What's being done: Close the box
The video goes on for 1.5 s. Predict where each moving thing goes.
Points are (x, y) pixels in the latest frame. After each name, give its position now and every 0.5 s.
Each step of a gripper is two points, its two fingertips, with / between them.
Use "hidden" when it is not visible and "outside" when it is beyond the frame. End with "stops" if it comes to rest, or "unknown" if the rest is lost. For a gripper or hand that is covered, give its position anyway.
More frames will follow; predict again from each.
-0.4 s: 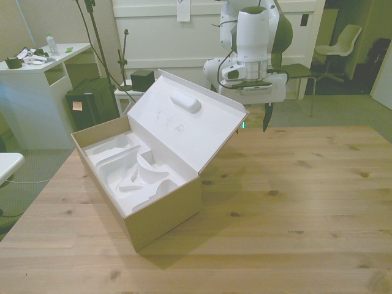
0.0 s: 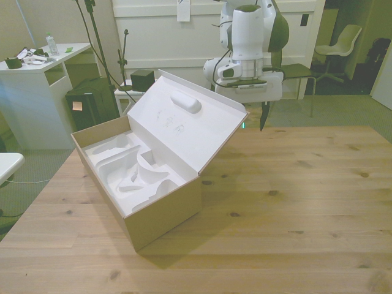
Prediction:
cardboard box with hinged lid: (158, 157) (158, 157) (150, 154) (137, 178)
robot gripper: (230, 132)/(261, 130) (207, 113)/(241, 111) (159, 85)/(190, 80) (111, 91)/(132, 85)

